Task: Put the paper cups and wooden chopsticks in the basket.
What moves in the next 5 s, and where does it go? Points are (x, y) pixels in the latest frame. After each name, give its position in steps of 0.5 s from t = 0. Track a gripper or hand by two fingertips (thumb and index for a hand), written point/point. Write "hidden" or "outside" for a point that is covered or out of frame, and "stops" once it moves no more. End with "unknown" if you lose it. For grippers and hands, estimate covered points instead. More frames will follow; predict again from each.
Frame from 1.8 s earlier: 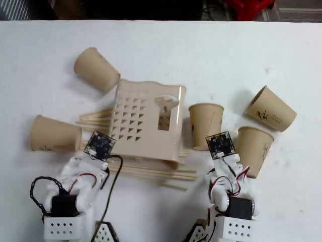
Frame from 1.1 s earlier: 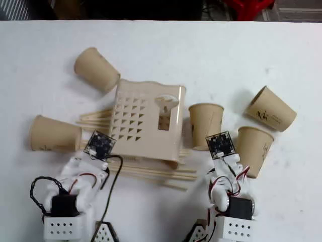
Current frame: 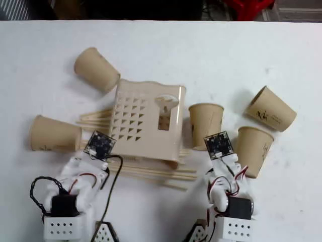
beige plastic basket: (148, 123) (148, 123) (148, 123) (148, 123) (148, 122) (149, 122) (147, 122) (139, 96) (153, 74) (160, 63) (162, 55)
left gripper: (100, 170)/(95, 169) (100, 170)/(95, 169) (100, 170)/(95, 169) (100, 170)/(95, 169) (100, 170)/(95, 169) (100, 170)/(95, 169) (100, 170)/(95, 169) (98, 166)/(93, 164) (93, 158)/(88, 156) (91, 155)/(86, 153) (89, 154)/(84, 152)
right gripper: (214, 170)/(219, 169) (214, 155)/(222, 154) (214, 140)/(224, 138) (191, 116)/(208, 111) (170, 96)/(191, 89) (172, 100)/(191, 94) (172, 101)/(184, 97) (170, 71)/(180, 69) (178, 41)/(188, 38) (182, 31)/(192, 28) (184, 26)/(194, 24)

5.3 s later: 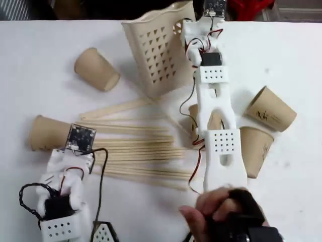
beige plastic basket: (164, 50) (172, 53) (171, 65) (170, 64) (169, 64) (167, 60) (166, 56) (166, 53) (170, 56) (172, 62) (171, 62)
wooden chopstick: (160, 110) (154, 115) (150, 116) stops
left gripper: (89, 153)/(84, 151) (91, 122)/(80, 120) (110, 81)/(83, 76) (121, 54)/(96, 53) (133, 28)/(108, 30) (128, 34)/(105, 39) (124, 40)/(103, 46) (122, 45)/(103, 51) (124, 53)/(105, 56) (130, 63)/(110, 58) (125, 54)/(102, 53)
right gripper: (185, 23)/(196, 22) (196, 32)/(206, 31) (195, 39)/(205, 37) (193, 40)/(203, 38) (191, 40)/(201, 38) (187, 32)/(197, 30) (184, 24)/(194, 22) (181, 20)/(192, 16) (182, 21)/(193, 16) (181, 26)/(191, 21) (184, 26)/(195, 20)
human hand: (182, 209)/(202, 210) (195, 215)/(208, 222) outside outside outside outside (171, 234)/(186, 231) (179, 240)/(192, 235) outside outside outside

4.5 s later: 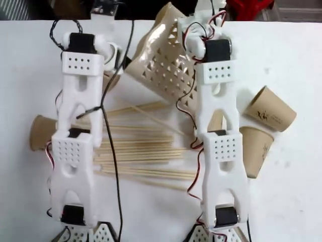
beige plastic basket: (172, 62) (171, 62) (169, 62) (168, 62) (169, 70) (166, 75) (153, 66) (150, 58) (148, 59) (144, 57) (150, 64)
left gripper: (130, 63)/(110, 58) (125, 54)/(102, 53) (120, 46)/(94, 48) (115, 37)/(86, 43) (124, 49)/(93, 54) (131, 66)/(99, 67) (126, 81)/(105, 77) (120, 70)/(110, 68) (122, 65)/(114, 62) (117, 65)/(110, 61) (121, 69)/(115, 65)
right gripper: (181, 26)/(191, 21) (184, 26)/(195, 20) (188, 26)/(199, 20) (192, 26)/(203, 20) (194, 34)/(208, 27) (194, 44)/(209, 33) (186, 53)/(196, 37) (182, 59)/(195, 45) (186, 77)/(202, 65) (201, 93)/(218, 85) (212, 108)/(229, 102)

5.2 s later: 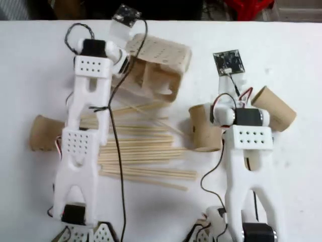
beige plastic basket: (153, 68) (150, 75) (146, 84) (143, 102) (141, 109) (143, 93) (143, 83) stops
brown paper cup: (95, 71) (93, 72) (91, 74) (88, 76) hidden hidden (88, 76) stops
wooden chopstick: (152, 117) (152, 118) (151, 119) (144, 124) (141, 126) stops
left gripper: (124, 72)/(117, 68) (121, 77)/(114, 72) (118, 84)/(110, 79) (113, 98)/(106, 92) (113, 96)/(105, 91) (116, 72)/(101, 70) (110, 55)/(91, 55) (93, 72)/(76, 71) (84, 120)/(71, 119) (84, 145)/(73, 144) (84, 145)/(72, 144)
right gripper: (213, 113)/(230, 108) (213, 116)/(231, 111) (214, 118)/(232, 114) (220, 121)/(238, 117) (220, 121)/(238, 117) (220, 121)/(238, 117) (226, 123)/(244, 121) (240, 127)/(258, 129) (251, 130)/(269, 136) (258, 136)/(274, 143) (261, 139)/(273, 144)

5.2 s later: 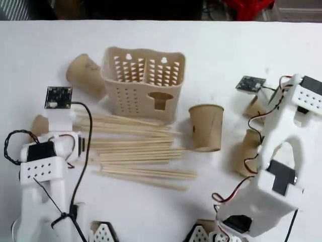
brown paper cup: (256, 154) (249, 105) (235, 65) (196, 62) (177, 63) (175, 65) (172, 67) (167, 72) (163, 76) stops
right gripper: (262, 140)/(273, 145) (238, 104)/(249, 102) (212, 71)/(222, 65) (174, 57)/(185, 53) (153, 61)/(164, 56) (155, 67)/(166, 60) (156, 72)/(168, 64) (156, 66)/(174, 56) (129, 69)/(156, 50) (163, 77)/(187, 63) (225, 91)/(249, 89)

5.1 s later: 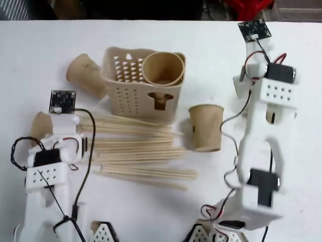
brown paper cup: (271, 109) (271, 109) (274, 116) (289, 120) (281, 117) (236, 98) (191, 79) (164, 68) (162, 68) (162, 69) (162, 70)
right gripper: (237, 94)/(261, 94) (253, 100)/(272, 101) (266, 110)/(275, 110) (293, 121)/(299, 124) (289, 118)/(296, 121) (246, 96)/(255, 95) (202, 73)/(214, 69) (175, 60)/(188, 54) (173, 60)/(184, 57) (192, 67)/(206, 65) (215, 76)/(235, 74)

